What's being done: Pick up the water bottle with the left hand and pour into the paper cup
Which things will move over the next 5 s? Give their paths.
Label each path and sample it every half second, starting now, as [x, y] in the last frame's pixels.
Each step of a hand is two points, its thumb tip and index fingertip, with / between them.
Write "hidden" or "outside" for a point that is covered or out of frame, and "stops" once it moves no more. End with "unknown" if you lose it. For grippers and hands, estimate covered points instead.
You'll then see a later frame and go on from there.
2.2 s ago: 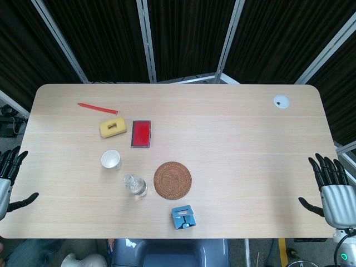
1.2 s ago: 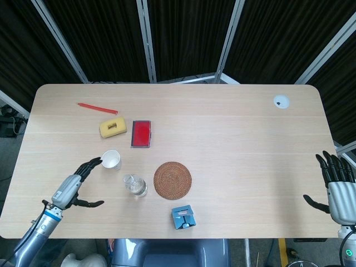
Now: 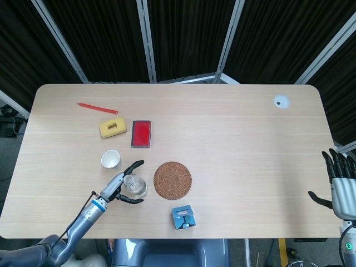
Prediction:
clear plastic water bottle: [135, 185] [137, 186] [136, 184] [132, 175] [96, 146] [69, 144] [72, 148] [76, 146] [81, 144] [81, 143] [77, 143]
left robot hand: [144, 200]/[144, 162] [147, 198]/[150, 168] [145, 189]/[149, 180] [142, 182]/[147, 172] [107, 151]/[110, 141] [77, 152]/[80, 138] [76, 157]/[80, 141] [78, 156]/[84, 139] [84, 154]/[90, 138] [85, 153]/[91, 137] [81, 153]/[89, 137]

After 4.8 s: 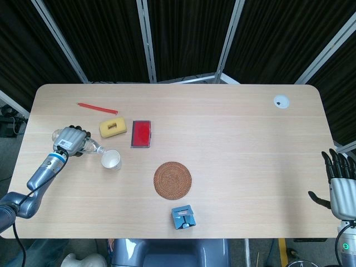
clear plastic water bottle: [79, 142] [75, 143] [73, 142] [76, 142] [77, 142] [81, 141] [85, 138] [87, 134] [90, 135] [90, 137] [92, 142]
left robot hand: [83, 152]/[90, 137] [79, 154]/[86, 137] [78, 153]/[86, 137] [80, 153]/[89, 137] [81, 153]/[90, 137] [84, 151]/[92, 136] [91, 145]/[93, 130] [98, 138]/[95, 127] [100, 137]/[101, 132] [99, 138]/[100, 133] [101, 141]/[102, 136]

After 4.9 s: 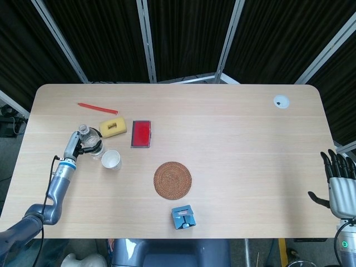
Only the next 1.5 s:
left robot hand: [101, 141]/[102, 137] [103, 144]/[102, 130] [105, 151]/[93, 122] [100, 151]/[88, 122]

